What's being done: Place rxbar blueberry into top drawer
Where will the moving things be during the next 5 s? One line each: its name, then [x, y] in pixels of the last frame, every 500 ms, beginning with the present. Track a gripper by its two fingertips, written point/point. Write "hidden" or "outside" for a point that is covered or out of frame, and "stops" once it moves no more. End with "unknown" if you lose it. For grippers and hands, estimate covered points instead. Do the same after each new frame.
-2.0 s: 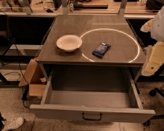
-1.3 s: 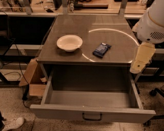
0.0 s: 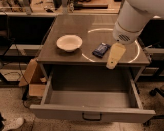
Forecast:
robot gripper: [110, 68]/[115, 30] [107, 66]/[112, 29] [101, 63]/[107, 29] [98, 61]/[104, 29] [97, 61]/[102, 31] [98, 59]/[103, 32] [98, 58]/[103, 32] [98, 58]/[103, 33] [97, 57]/[102, 33] [98, 60]/[103, 36] [99, 61]/[104, 38]

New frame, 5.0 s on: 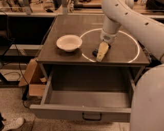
blue rxbar snack bar: [102, 50] [102, 50] [102, 50] [101, 50] [101, 50] [101, 47] [103, 43] [105, 48] [108, 52] [111, 57] [114, 59]
robot gripper: [99, 61]/[104, 38] [99, 60]/[105, 37] [99, 60]/[105, 38] [100, 57]/[103, 42] [101, 56]/[102, 46] [101, 52]/[103, 43] [105, 48]/[107, 40] [108, 53]/[109, 44] [110, 57]/[112, 48] [114, 63]/[116, 53] [117, 65]/[119, 55]

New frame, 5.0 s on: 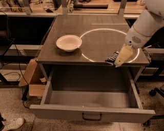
blue rxbar snack bar: [114, 59] [119, 72] [119, 78] [115, 83] [107, 88] [104, 87] [96, 85] [95, 87] [91, 90] [87, 92] [83, 91]
robot gripper: [117, 65]/[119, 55] [121, 80]/[123, 67] [122, 86]/[124, 73] [117, 90]/[119, 78] [109, 95]/[110, 83] [105, 94]/[107, 83] [95, 92]/[98, 82] [95, 93]/[97, 83] [91, 97]/[94, 86] [87, 99]/[89, 89] [82, 97]/[85, 88]

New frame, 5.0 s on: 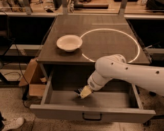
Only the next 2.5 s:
blue rxbar snack bar: [83, 91] [82, 93] [80, 96] [80, 97] [79, 97] [81, 96]
robot gripper: [82, 97]/[85, 88] [81, 99]/[84, 90] [79, 102]/[81, 93] [78, 102]/[81, 94] [78, 103]/[81, 94] [80, 101]/[83, 90]

